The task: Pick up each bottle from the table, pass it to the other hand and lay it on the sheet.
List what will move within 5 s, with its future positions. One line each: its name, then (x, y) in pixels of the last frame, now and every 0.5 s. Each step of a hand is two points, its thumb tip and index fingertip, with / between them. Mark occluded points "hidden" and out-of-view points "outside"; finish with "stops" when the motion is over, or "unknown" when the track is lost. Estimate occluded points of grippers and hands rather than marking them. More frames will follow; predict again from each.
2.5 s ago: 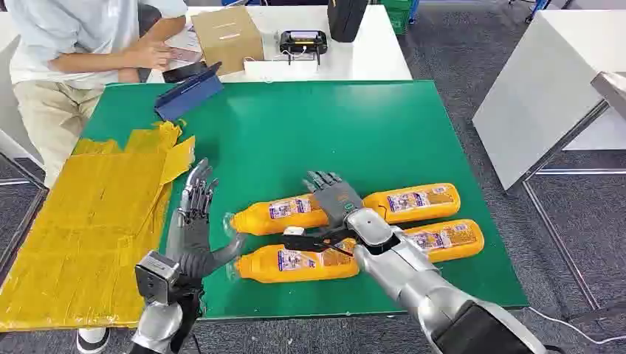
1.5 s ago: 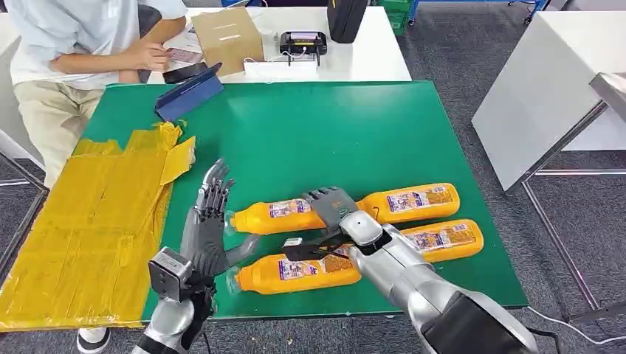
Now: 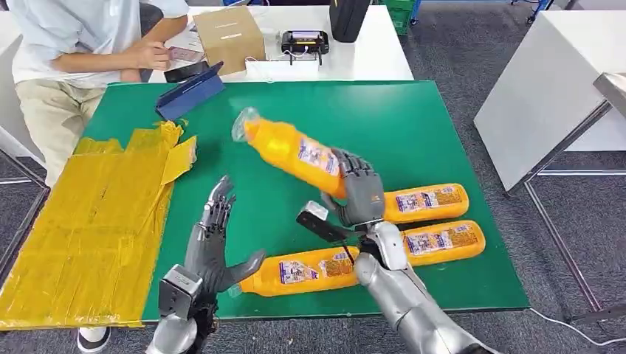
orange detergent bottle: (298, 157) (322, 144) (265, 194) (231, 227) (231, 231) (223, 226) (181, 189) (140, 197) (129, 208) (137, 203) (137, 204)
left robot hand: (262, 253)/(227, 176) (261, 257)/(227, 180) (256, 252)/(224, 176) (253, 244)/(218, 172) (253, 245)/(224, 183) (246, 239)/(224, 185) (210, 203)/(201, 151) (175, 206)/(171, 166) (164, 216)/(160, 180) (176, 208)/(168, 164) (189, 201)/(148, 138)
right robot hand: (321, 194)/(332, 150) (328, 192)/(348, 146) (275, 242)/(290, 191) (249, 281)/(254, 225) (249, 282)/(254, 227) (252, 281)/(259, 222) (268, 271)/(285, 191) (265, 267)/(287, 182) (266, 265)/(285, 185) (289, 271)/(289, 207) (309, 284)/(303, 225)
human hand on the left: (162, 45)/(172, 54) (162, 45)/(172, 54) (162, 45)/(172, 54) (162, 45)/(172, 54) (162, 44)/(172, 53) (161, 44)/(171, 53) (160, 44)/(170, 52) (160, 43)/(171, 52) (160, 40)/(171, 49) (156, 28)/(170, 38) (147, 36)/(161, 47)
human hand on the right: (137, 76)/(129, 85) (137, 76)/(129, 85) (137, 76)/(129, 85) (137, 76)/(129, 85) (137, 76)/(129, 85) (137, 76)/(129, 85) (137, 76)/(129, 85) (137, 76)/(129, 85) (134, 76)/(129, 85) (122, 74)/(131, 85) (121, 75)/(130, 85)

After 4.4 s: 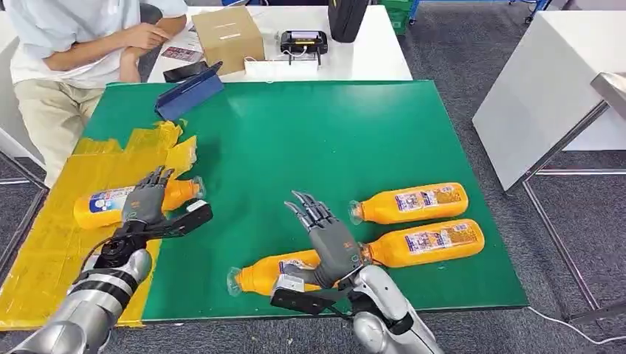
orange detergent bottle: (137, 202) (137, 204) (137, 204) (129, 207) (84, 161) (95, 100) (101, 88) stops
orange detergent bottle: (298, 271) (297, 269) (295, 261) (289, 251) (288, 246) (300, 211) (290, 199) (266, 203) (242, 218) (238, 228) (238, 234)
left robot hand: (174, 210)/(172, 169) (186, 201)/(150, 141) (201, 199)/(141, 128) (218, 210)/(160, 130) (226, 215)/(171, 131) (233, 234)/(187, 148) (237, 241)/(204, 166) (237, 241)/(211, 171) (238, 240)/(212, 166) (244, 242)/(225, 169) (245, 238)/(229, 173)
right robot hand: (284, 268)/(286, 202) (308, 284)/(300, 224) (315, 287)/(312, 231) (312, 274)/(307, 225) (311, 269)/(305, 225) (324, 244)/(332, 197) (313, 239)/(326, 188) (288, 247)/(302, 193) (264, 261)/(276, 210) (255, 272)/(266, 225) (257, 276)/(267, 230)
human hand on the left: (156, 27)/(170, 36) (155, 32)/(169, 43) (115, 49)/(127, 62) (111, 163)/(95, 190) (74, 143)/(63, 163) (82, 98)/(83, 113) (132, 65)/(142, 75) (167, 45)/(182, 52) (168, 41)/(182, 49) stops

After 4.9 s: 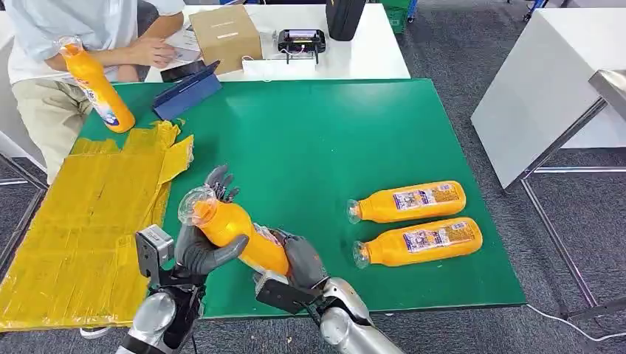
orange detergent bottle: (238, 234) (238, 234) (186, 210) (134, 186) (136, 201) (139, 207) stops
left robot hand: (245, 238)/(225, 166) (246, 238)/(243, 201) (214, 213)/(209, 175) (182, 189)/(175, 148) (184, 210)/(185, 173) (182, 220)/(178, 177) (176, 224)/(165, 174) (191, 228)/(159, 167) (214, 233)/(160, 158) (216, 237)/(161, 154) (220, 236)/(167, 152)
right robot hand: (256, 276)/(267, 230) (258, 277)/(266, 229) (284, 260)/(315, 202) (310, 243)/(363, 175) (323, 233)/(389, 161) (327, 228)/(385, 157) (330, 224)/(375, 155) (362, 223)/(383, 159) (403, 223)/(402, 164) (403, 216)/(410, 161) (400, 218)/(401, 169)

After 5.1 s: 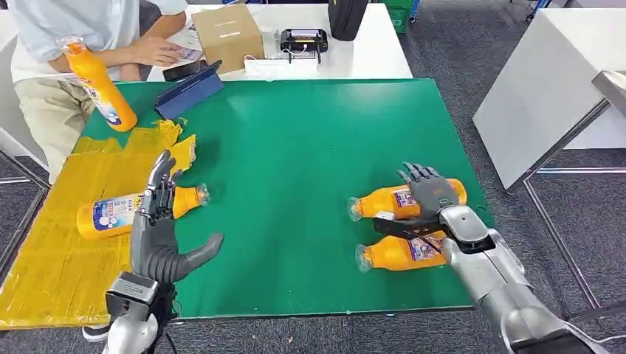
orange detergent bottle: (410, 200) (410, 200) (411, 199) (411, 198) (405, 196) (374, 158) (302, 202) (261, 222) (244, 228) (242, 229) (220, 216)
left robot hand: (221, 236)/(168, 152) (230, 228)/(180, 151) (235, 226)/(192, 150) (237, 226)/(193, 149) (239, 230)/(194, 148) (257, 250)/(221, 168) (260, 249)/(224, 165) (262, 253)/(227, 164) (271, 258)/(240, 173) (271, 255)/(243, 191) (252, 236)/(226, 188)
right robot hand: (399, 219)/(398, 171) (403, 216)/(409, 175) (409, 216)/(420, 182) (411, 215)/(423, 182) (409, 213)/(418, 179) (383, 192)/(393, 143) (297, 238)/(329, 194) (254, 269)/(288, 222) (246, 280)/(271, 227) (245, 279)/(268, 225) (255, 266)/(267, 194)

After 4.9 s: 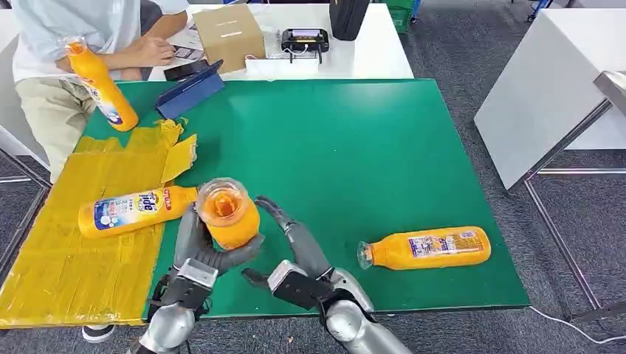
orange detergent bottle: (140, 209) (130, 204) (120, 197) (111, 186) (114, 198) (111, 205) (98, 197) (83, 185) (68, 173) (35, 86) (125, 63)
orange detergent bottle: (231, 216) (175, 215) (128, 215) (121, 217) (120, 229) (104, 233) (81, 224) (58, 211) (34, 198) (23, 114) (134, 41)
orange detergent bottle: (424, 248) (424, 247) (424, 246) (424, 246) (424, 246) (424, 246) (422, 243) (419, 239) (417, 235) stops
left robot hand: (262, 238)/(233, 188) (212, 230)/(200, 188) (168, 225)/(170, 188) (154, 227)/(153, 185) (174, 222)/(164, 176) (192, 219)/(155, 155) (201, 220)/(158, 149) (210, 223)/(164, 146) (218, 225)/(171, 143) stops
right robot hand: (244, 272)/(256, 200) (298, 244)/(308, 168) (339, 222)/(348, 146) (333, 231)/(343, 168) (365, 247)/(375, 193) (413, 262)/(425, 216) (419, 263)/(429, 219) (413, 261)/(420, 216) (407, 260)/(411, 213) (406, 258)/(408, 207) (403, 256)/(403, 206)
human hand on the left: (161, 40)/(175, 48) (162, 42)/(176, 51) (158, 42)/(171, 52) (102, 33)/(107, 53) (90, 142)/(71, 184) (112, 186)/(88, 239) (102, 180)/(80, 229) (86, 168)/(65, 207) (70, 156)/(50, 186) (24, 83)/(37, 106) (115, 70)/(132, 86)

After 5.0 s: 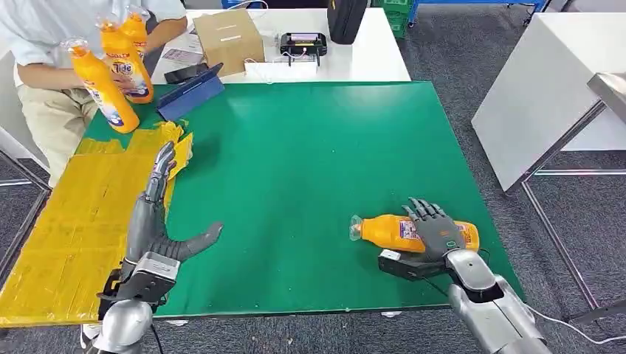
orange detergent bottle: (134, 41) (138, 42) (140, 43) (136, 43) (123, 47) (97, 60) (86, 65) stops
orange detergent bottle: (417, 234) (417, 232) (410, 225) (394, 201) (361, 191) (295, 215) (262, 228) (252, 232) (252, 232) (248, 231) (230, 215)
left robot hand: (220, 225)/(172, 142) (223, 226)/(175, 143) (228, 231)/(183, 147) (239, 244)/(203, 156) (253, 251)/(228, 160) (264, 249)/(247, 155) (273, 251)/(258, 156) (278, 255)/(264, 160) (278, 255)/(264, 166) (275, 253)/(266, 194) (258, 231)/(245, 188)
right robot hand: (403, 256)/(403, 206) (402, 253)/(405, 210) (394, 244)/(402, 204) (381, 224)/(399, 181) (352, 220)/(379, 177) (289, 251)/(314, 208) (259, 268)/(283, 217) (252, 274)/(275, 213) (252, 274)/(274, 211) (249, 275)/(272, 213) (250, 271)/(274, 205)
human hand on the left: (115, 70)/(132, 86) (118, 62)/(136, 77) (118, 57)/(137, 72) (113, 56)/(132, 74) (105, 60)/(122, 80) (92, 73)/(103, 93) (86, 80)/(95, 100) (88, 78)/(98, 95) (98, 57)/(113, 66) (101, 57)/(118, 65) (103, 57)/(119, 65)
human hand on the right: (124, 72)/(134, 83) (127, 69)/(135, 80) (128, 66)/(134, 77) (126, 61)/(128, 72) (122, 57)/(116, 67) (113, 58)/(103, 70) (110, 59)/(99, 71) (118, 56)/(112, 68) (145, 45)/(155, 55) (153, 46)/(164, 56) (158, 46)/(169, 55)

